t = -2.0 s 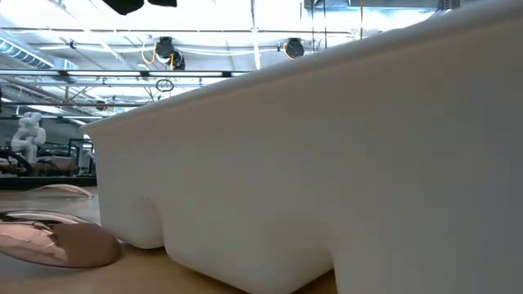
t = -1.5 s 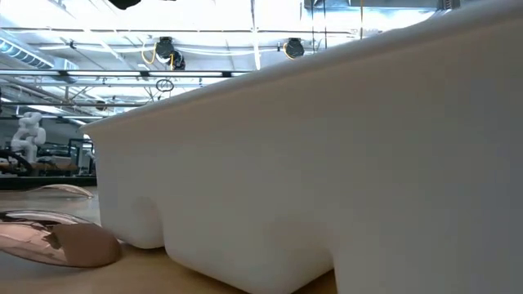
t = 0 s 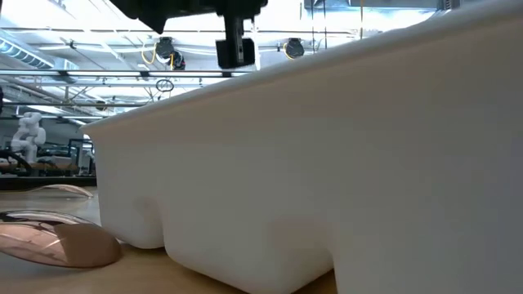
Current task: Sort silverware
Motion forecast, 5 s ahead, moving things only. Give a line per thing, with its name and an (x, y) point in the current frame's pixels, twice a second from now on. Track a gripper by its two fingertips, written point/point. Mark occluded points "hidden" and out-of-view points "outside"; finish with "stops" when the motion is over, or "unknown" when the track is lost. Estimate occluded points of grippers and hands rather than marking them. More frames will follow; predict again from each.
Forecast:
robot's left gripper: outside outside outside outside outside outside outside outside (215, 29)/outside (160, 120)/(158, 106) (71, 157)/(68, 153)
robot's right gripper: outside outside outside/(341, 6) outside/(336, 12) outside/(330, 0) (388, 33)/(388, 33) (496, 33)/(496, 33) (480, 128)/(480, 128) (493, 185)/(491, 186) (461, 88)/(409, 133) (418, 67)/(384, 102)

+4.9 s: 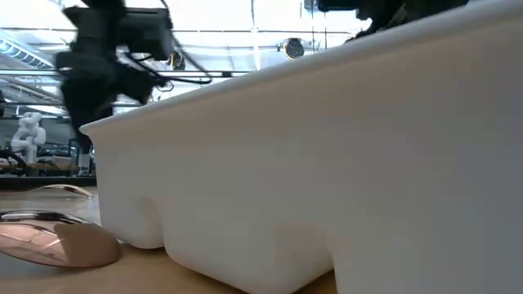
copper spoon: (43, 191) (43, 191) (43, 191) (54, 185) (112, 88) (155, 39) (173, 43) (178, 44) hidden hidden hidden
robot's left gripper: (91, 151)/(88, 147) (43, 171)/(37, 168) (47, 199)/(38, 202) (52, 196)/(52, 196) (140, 59)/(140, 59) (182, 37)/(182, 37) (199, 38)/(199, 37) (206, 42)/(206, 42) (195, 44)/(192, 2) (183, 48)/(179, 1) (179, 68)/(177, 25)
robot's right gripper: (417, 66)/(382, 101) (386, 66)/(359, 99) (380, 68)/(358, 100) (365, 74)/(349, 99) outside/(235, 25) outside/(211, 22) outside/(210, 21) (213, 25)/(213, 26) (269, 101)/(269, 101) (377, 41)/(377, 41) (452, 79)/(452, 79)

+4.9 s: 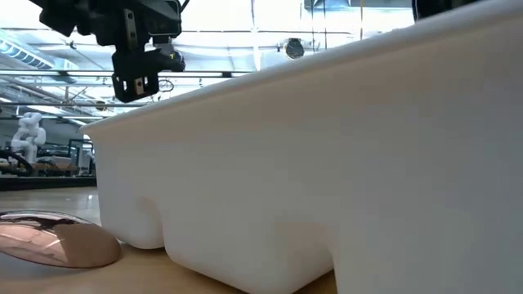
copper spoon: (51, 239) (51, 239) (51, 239) (51, 239) (51, 239) (51, 239) (51, 239) (40, 222) (65, 144) (115, 27) (200, 10)
robot's left gripper: (182, 64)/(179, 21) (176, 72)/(175, 30) (155, 80)/(150, 35) (59, 107)/(28, 59) (67, 74)/(18, 28) (55, 155)/outside (30, 236)/outside outside outside outside outside
robot's right gripper: (439, 63)/(439, 63) (499, 143)/(499, 143) (486, 120)/(485, 145) (486, 82)/(474, 136) (490, 79)/(466, 100) (451, 66)/(433, 77) (469, 66)/(452, 77) (482, 59)/(466, 73) (427, 29)/(417, 52) outside outside

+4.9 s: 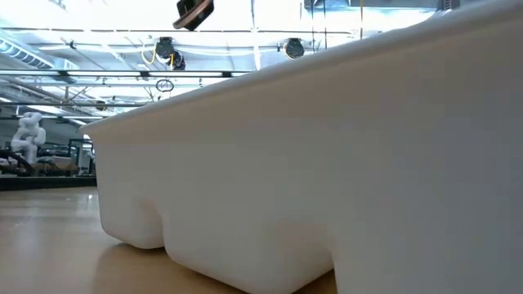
copper spoon: (197, 9) (213, 13) (212, 8) (270, 8) (359, 11) hidden hidden hidden hidden hidden hidden
robot's left gripper: outside outside outside (236, 6)/outside (212, 38)/outside (198, 72)/(194, 45) (206, 78)/(206, 55) (229, 82)/(222, 79) (271, 160)/(260, 177) (303, 192)/(297, 211) (264, 202)/(264, 202)
robot's right gripper: outside outside outside (293, 19)/(293, 19) (413, 1)/(413, 1) (494, 107)/(494, 107) (496, 118)/(497, 138) (478, 67)/(474, 119) (469, 9)/(459, 51) (463, 7)/(459, 46) outside/(448, 30)

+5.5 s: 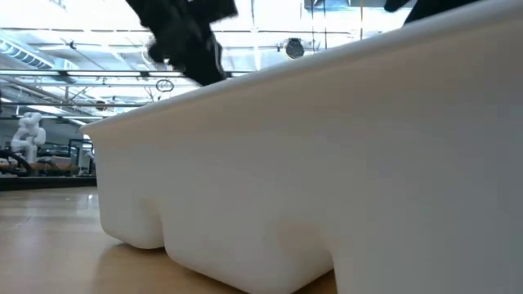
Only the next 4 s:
copper spoon: hidden (228, 57) (230, 14) hidden hidden hidden hidden hidden (248, 17)
robot's left gripper: (234, 106)/(234, 106) (188, 5)/(188, 5) outside outside outside outside outside outside outside
robot's right gripper: (386, 14)/(396, 41) outside/(346, 18) outside outside outside outside outside/(215, 3) outside (208, 33)/(208, 33)

